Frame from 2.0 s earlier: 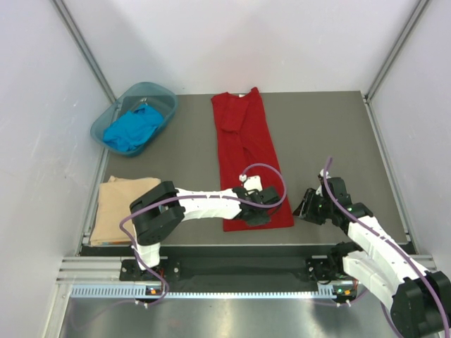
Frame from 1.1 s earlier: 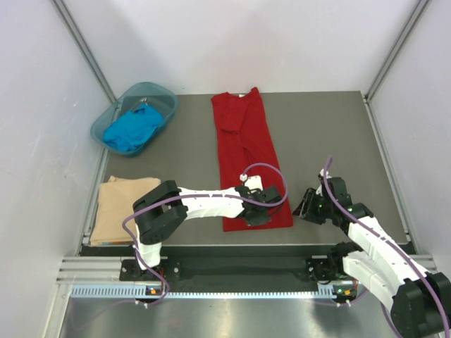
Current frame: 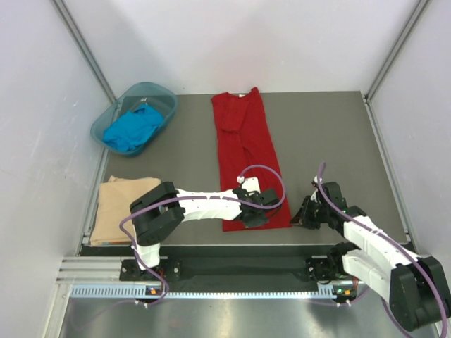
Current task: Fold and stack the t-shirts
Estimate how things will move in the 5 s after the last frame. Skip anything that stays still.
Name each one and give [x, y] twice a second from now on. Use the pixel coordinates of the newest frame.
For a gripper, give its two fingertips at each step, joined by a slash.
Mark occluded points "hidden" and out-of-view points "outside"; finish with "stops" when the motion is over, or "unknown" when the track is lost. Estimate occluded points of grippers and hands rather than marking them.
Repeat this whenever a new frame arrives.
robot's left gripper: [258, 223]/[258, 223] [257, 225]/[261, 225] [250, 215]/[258, 214] [212, 227]/[222, 225] [218, 232]/[228, 229] [224, 229]/[228, 227] [222, 227]/[222, 227] [220, 232]/[220, 232] [221, 236]/[221, 236] [220, 238]/[220, 238] [221, 225]/[221, 225]
robot's right gripper: [291, 222]/[291, 222] [291, 222]/[293, 223] [293, 224]/[293, 224] [292, 226]/[292, 226] [292, 225]/[292, 225] [292, 226]/[292, 226] [292, 228]/[292, 228] [284, 232]/[284, 232] [283, 233]/[283, 233] [284, 235]/[284, 235] [281, 224]/[281, 224]

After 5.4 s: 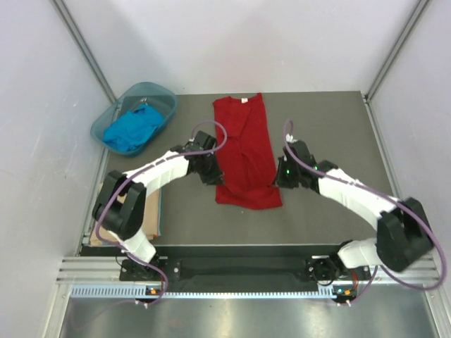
red t-shirt: [245, 154] [243, 143] [244, 139] [243, 138] [243, 138] [243, 138] [243, 138] [245, 144] [243, 162] [244, 170] [243, 170]
robot's left gripper: [223, 183]/[223, 183] [216, 146]/[216, 146] [218, 137]/[218, 137] [216, 133]/[216, 133] [210, 135]/[215, 132] [210, 163]/[217, 159] [214, 170]/[221, 167] [219, 173]/[219, 173] [212, 198]/[212, 198] [202, 208]/[210, 205] [208, 178]/[214, 176]
robot's right gripper: [274, 183]/[274, 183] [266, 146]/[266, 146] [269, 132]/[269, 132] [268, 129]/[268, 129] [267, 125]/[272, 126] [272, 152]/[280, 152] [272, 170]/[280, 171] [274, 174]/[274, 174] [280, 198]/[280, 198] [286, 203]/[292, 204] [271, 162]/[277, 161]

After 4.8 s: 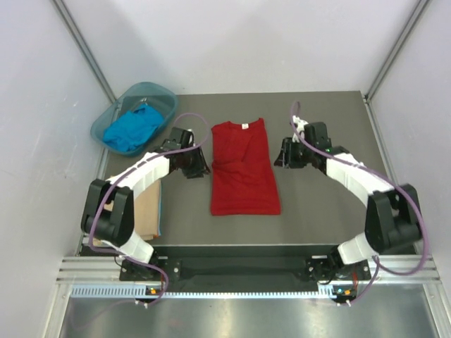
robot's left gripper: [204, 176]/[210, 173] [209, 175]/[215, 173] [212, 171]/[217, 169] [215, 168]/[215, 168] [214, 166]/[214, 166] [211, 167]/[215, 166] [206, 173]/[213, 171] [213, 202]/[220, 200] [217, 204]/[223, 202] [219, 205]/[219, 204] [217, 207]/[217, 207]
robot's right gripper: [276, 164]/[282, 164] [268, 170]/[275, 169] [267, 166]/[270, 165] [268, 164]/[268, 164] [272, 160]/[272, 160] [273, 158]/[273, 158] [277, 163]/[284, 164] [282, 197]/[290, 199] [277, 199]/[283, 200] [277, 202]/[282, 203] [281, 206]/[281, 206]

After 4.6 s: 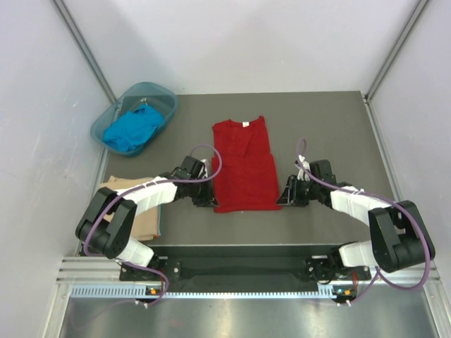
red t-shirt: [245, 168] [245, 169] [245, 170] [245, 170] [245, 170] [245, 170] [245, 170] [245, 170] [245, 170] [246, 171] [247, 177]
robot's left gripper: [218, 206]/[218, 206] [216, 208]/[216, 208] [215, 211]/[215, 211] [208, 189]/[213, 188] [215, 170]/[218, 169] [213, 167]/[218, 165] [200, 192]/[211, 188] [206, 219]/[218, 213] [209, 216]/[219, 211] [215, 213]/[215, 213] [217, 223]/[217, 223]
robot's right gripper: [277, 203]/[281, 203] [282, 208]/[282, 208] [284, 212]/[284, 212] [286, 202]/[291, 203] [276, 198]/[278, 199] [277, 205]/[280, 205] [277, 201]/[287, 209] [278, 209]/[287, 217] [278, 207]/[284, 213] [282, 212]/[282, 212] [287, 220]/[287, 220]

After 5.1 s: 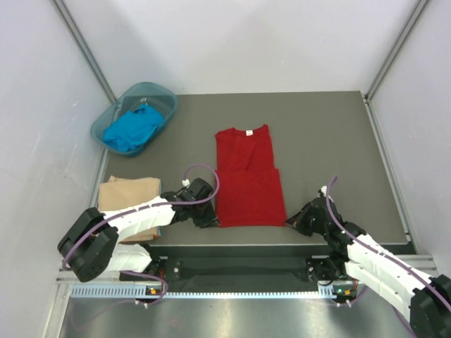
red t-shirt: [248, 180] [249, 181] [249, 182] [249, 183] [252, 182] [252, 173] [249, 160] [250, 151] stops
robot's left gripper: [217, 225]/[219, 224] [214, 231]/[222, 227] [220, 228]/[224, 225] [218, 228]/[218, 228] [224, 226]/[224, 226] [224, 200]/[224, 200] [215, 154]/[215, 154] [220, 128]/[220, 128] [217, 127]/[221, 125] [212, 149]/[219, 145] [216, 166]/[222, 164]
robot's right gripper: [286, 222]/[286, 222] [287, 225]/[287, 225] [287, 225]/[287, 225] [288, 226]/[288, 226] [293, 219]/[293, 219] [295, 201]/[295, 201] [283, 150]/[283, 150] [279, 124]/[279, 124] [269, 124]/[276, 127] [271, 144]/[282, 145] [274, 168]/[279, 168]

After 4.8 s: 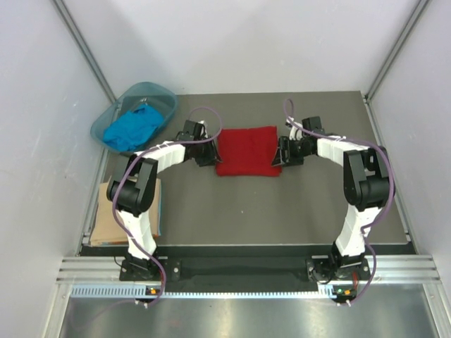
robot's left gripper: [216, 164]/[222, 161] [214, 167]/[222, 164] [213, 173]/[221, 170] [208, 170]/[218, 166] [210, 140]/[219, 138] [213, 134]/[221, 133] [213, 132]/[213, 132] [209, 131]/[211, 130] [217, 156]/[221, 154] [229, 165]/[232, 164] [228, 166]/[231, 165]
robot's right gripper: [272, 165]/[282, 165] [275, 171]/[276, 171] [273, 173]/[279, 174] [274, 172]/[279, 173] [271, 147]/[281, 146] [268, 137]/[276, 136] [272, 132]/[272, 132] [271, 130]/[277, 132] [278, 140]/[286, 141] [278, 163]/[283, 164] [281, 167]/[281, 167]

